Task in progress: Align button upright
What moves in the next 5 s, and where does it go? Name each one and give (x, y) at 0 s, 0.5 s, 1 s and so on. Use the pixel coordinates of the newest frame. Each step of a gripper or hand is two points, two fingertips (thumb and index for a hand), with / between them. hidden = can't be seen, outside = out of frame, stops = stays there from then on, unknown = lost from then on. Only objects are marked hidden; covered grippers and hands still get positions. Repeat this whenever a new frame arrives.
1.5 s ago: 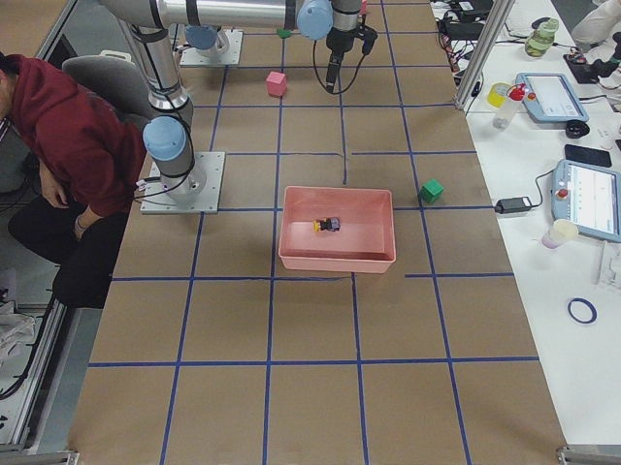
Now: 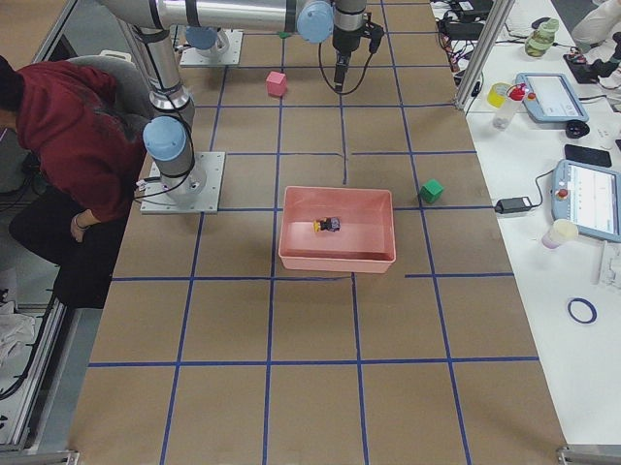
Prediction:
hand on the right: (73, 232)/(79, 241) (72, 232)/(79, 241) (72, 232)/(79, 241) (72, 232)/(79, 241) (72, 232)/(79, 241) (72, 232)/(79, 241) (68, 230)/(75, 239) (60, 226)/(69, 235) (53, 223)/(62, 232) (41, 219)/(44, 228) (30, 215)/(26, 224)
robot's right gripper: (345, 74)/(340, 92) (359, 113)/(354, 134) (365, 165)/(362, 188) (357, 188)/(352, 212) (344, 212)/(339, 235) (341, 220)/(337, 240) (340, 229)/(339, 232) (342, 218)/(342, 218) (356, 194)/(356, 194) (352, 195)/(352, 209) (349, 196)/(349, 219)

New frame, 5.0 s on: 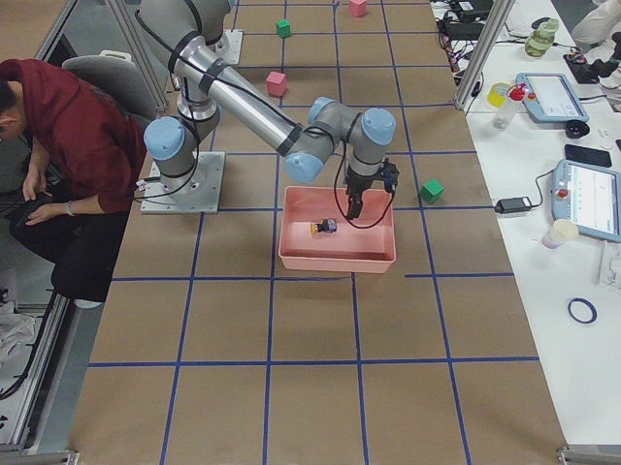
yellow-capped black push button: (324, 227) (324, 227) (324, 227) (324, 227) (324, 227) (324, 227) (325, 226) (326, 226) (332, 221) (345, 189) (360, 147)
robot's right gripper: (349, 196)/(349, 219) (351, 190)/(352, 215) (345, 191)/(345, 217) (327, 208)/(324, 234) (340, 208)/(334, 232) (344, 218)/(339, 241) (336, 216)/(330, 239) (332, 222)/(329, 233) (342, 219)/(340, 230) (352, 206)/(350, 218) (367, 156)/(365, 166)

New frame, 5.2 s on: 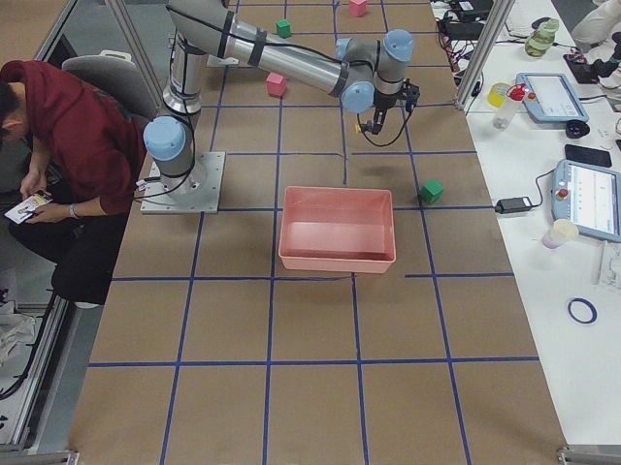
yellow-capped black push button: (367, 127) (371, 102) (368, 96) (365, 96) stops
robot's right gripper: (375, 131)/(373, 141) (380, 101)/(378, 109) (377, 91)/(375, 99) (371, 92)/(368, 100) (369, 94)/(367, 103) (370, 84)/(369, 101) (364, 85)/(365, 103) (359, 101)/(363, 122) (354, 107)/(358, 128) (355, 94)/(358, 116) (351, 73)/(354, 94)

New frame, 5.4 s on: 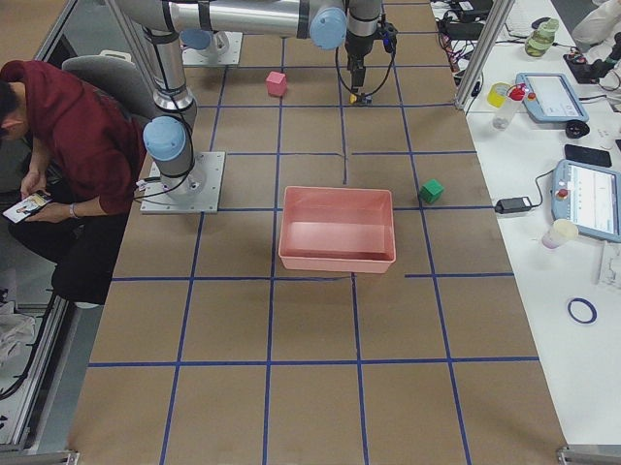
yellow-capped black push button: (361, 99) (361, 99) (361, 99) (361, 99) (361, 99) (361, 99) (361, 99) (361, 99) (361, 98) (363, 92) (366, 80)
robot's left gripper: (327, 1)/(332, 12) (332, 33)/(338, 45) (335, 61)/(341, 73) (338, 80)/(345, 91) (341, 90)/(347, 102) (350, 93)/(354, 106) (353, 94)/(355, 108) (354, 92)/(356, 104) (356, 93)/(357, 102) (359, 90)/(360, 96) (367, 76)/(368, 83)

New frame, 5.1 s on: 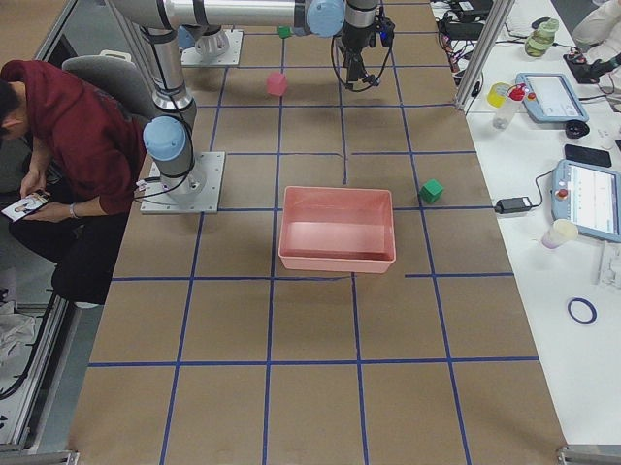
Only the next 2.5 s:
yellow-capped black push button: (367, 78) (352, 82) (350, 87) (349, 92) (348, 97) (348, 98)
robot's left gripper: (366, 74)/(367, 81) (350, 73)/(354, 79) (345, 87)/(351, 92) (345, 87)/(352, 92) (344, 91)/(350, 96) (346, 73)/(360, 83)
robot's right gripper: (347, 69)/(349, 88) (349, 70)/(351, 89) (346, 72)/(347, 91) (340, 74)/(342, 93) stops

